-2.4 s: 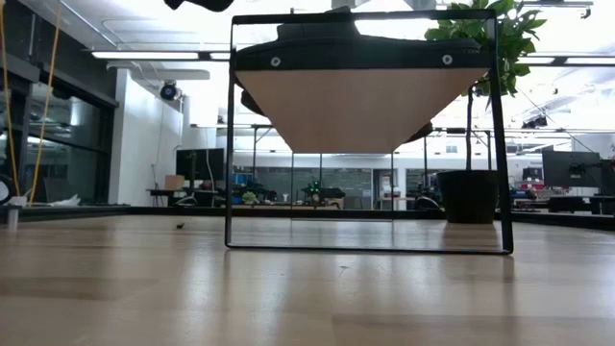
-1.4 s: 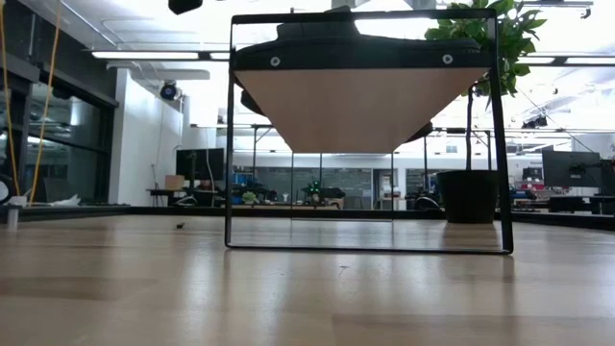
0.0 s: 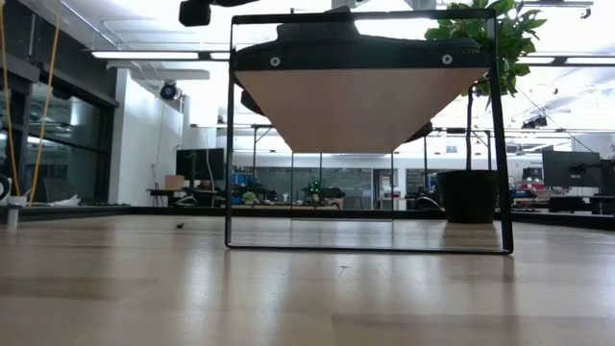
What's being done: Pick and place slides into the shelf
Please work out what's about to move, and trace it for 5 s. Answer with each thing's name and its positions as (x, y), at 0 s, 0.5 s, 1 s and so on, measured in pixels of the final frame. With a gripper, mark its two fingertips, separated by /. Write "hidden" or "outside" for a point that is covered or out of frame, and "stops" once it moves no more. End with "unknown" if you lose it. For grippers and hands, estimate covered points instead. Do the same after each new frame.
right gripper: outside outside outside outside outside outside (334, 17)/(334, 6) (357, 39)/(357, 27) (386, 66)/(385, 54) (405, 86)/(404, 74) (410, 96)/(408, 84)

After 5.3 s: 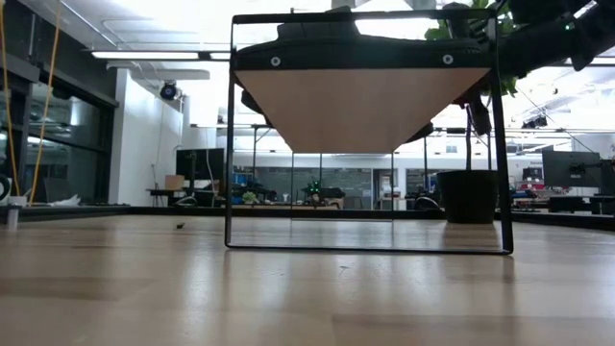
wooden shelf with black metal frame: (365, 132) (365, 132) (365, 132) (365, 132) (365, 132) (365, 132) (363, 133) (356, 132) (350, 130) (348, 129) (337, 127)
black shoe: (352, 39) (352, 39) (352, 39) (352, 39) (352, 39) (352, 40) (349, 40) (343, 39) (336, 36) (334, 35) (325, 30)
right gripper: (413, 102)/(411, 90) (424, 115)/(417, 81) (435, 121)/(428, 80) (443, 110)/(433, 71) (403, 86)/(388, 62) (376, 68)/(353, 53) (367, 61)/(338, 47) (362, 57)/(337, 45) (361, 52)/(342, 42) (362, 49)/(345, 40) (356, 44)/(339, 36)

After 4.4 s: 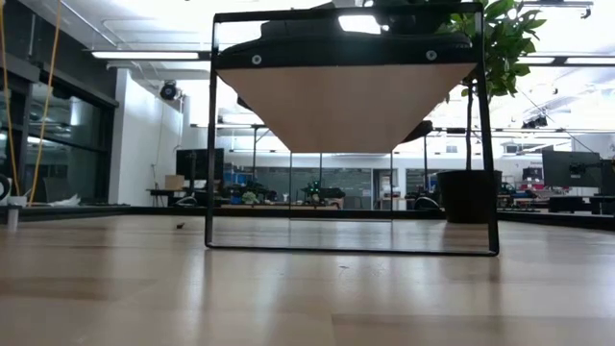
wooden shelf with black metal frame: (350, 130) (339, 127) (329, 125) stops
black shoe: (336, 36) (327, 31) (317, 27) stops
right gripper: (363, 50)/(346, 40) (357, 45)/(340, 37) (351, 40)/(334, 33) (351, 40)/(332, 31) (352, 38)/(329, 28) (353, 34)/(326, 23) (355, 30)/(323, 18) outside outside outside outside

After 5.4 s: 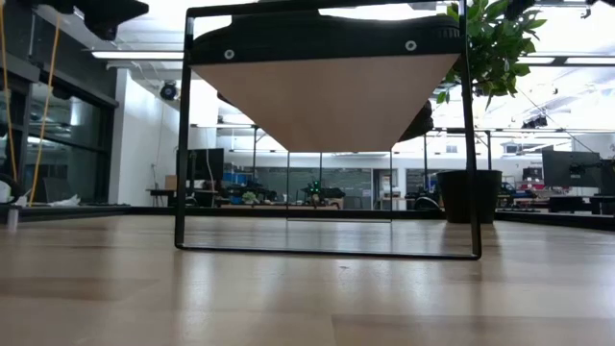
left gripper: (148, 8)/(123, 0) (147, 34)/(120, 4) (145, 44)/(119, 15) (145, 47)/(119, 18) (146, 50)/(120, 21) (153, 63)/(128, 36) (155, 57)/(131, 31) (158, 58)/(134, 33) (162, 67)/(138, 44) (164, 87)/(139, 70) (167, 107)/(141, 90)
right gripper: outside outside outside (509, 0)/(548, 0) (506, 0)/(546, 0) (502, 0)/(547, 0) (500, 2)/(549, 0) (499, 4)/(550, 0) (499, 5)/(552, 0) (487, 57)/(511, 30) (484, 82)/(509, 59)

